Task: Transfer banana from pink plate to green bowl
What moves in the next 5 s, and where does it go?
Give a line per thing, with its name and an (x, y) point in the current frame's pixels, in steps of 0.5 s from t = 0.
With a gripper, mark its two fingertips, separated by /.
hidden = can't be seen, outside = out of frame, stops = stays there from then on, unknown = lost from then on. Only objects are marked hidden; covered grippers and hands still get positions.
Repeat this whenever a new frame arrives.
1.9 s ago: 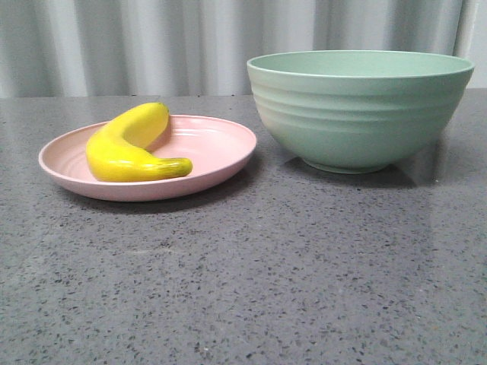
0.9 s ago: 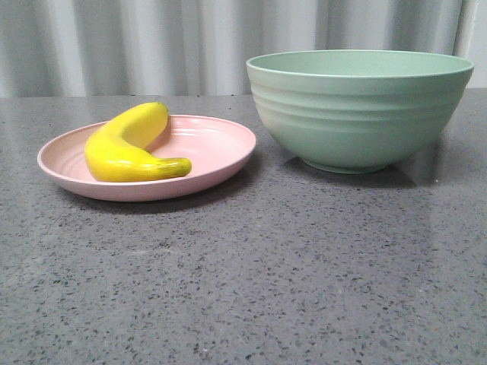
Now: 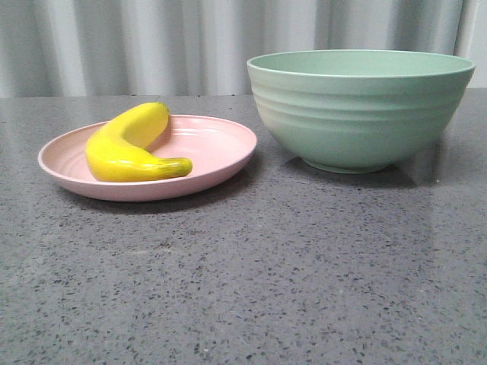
left black gripper: outside outside outside outside outside outside (0, 65)/(17, 27) (33, 108)/(83, 68) (56, 136)/(119, 101) (71, 153)/(132, 126) (80, 158)/(132, 138)

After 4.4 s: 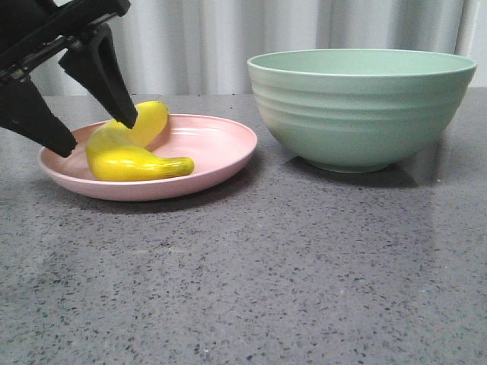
yellow banana: (129, 144) (132, 143) (134, 141) (120, 90) (108, 48) (129, 90) (160, 117) (158, 112) (158, 114) (157, 118) (163, 122)
pink plate: (148, 157) (152, 160) (156, 162) stops
left black gripper: (69, 152)/(132, 124) (78, 157)/(132, 135) (87, 162)/(131, 147) (64, 102)/(108, 94) (41, 50)/(86, 50) (56, 93)/(95, 99) (88, 118)/(124, 128) (77, 115)/(110, 125) (72, 117)/(103, 126) (68, 120)/(98, 129) (52, 48)/(103, 57)
right black gripper: outside outside outside outside outside outside (385, 91)/(373, 61) (276, 110)/(281, 81) (253, 122)/(263, 95) (252, 133)/(263, 108) (262, 136)/(272, 111)

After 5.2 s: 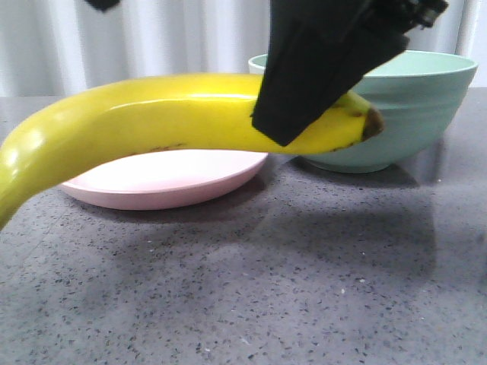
yellow banana: (167, 125) (260, 12) (320, 26) (351, 46) (337, 75) (326, 97) stops
right black gripper: (269, 137)/(279, 112) (327, 15)/(331, 4) (368, 35)/(379, 25) (393, 46)/(407, 38) outside outside outside outside outside outside outside

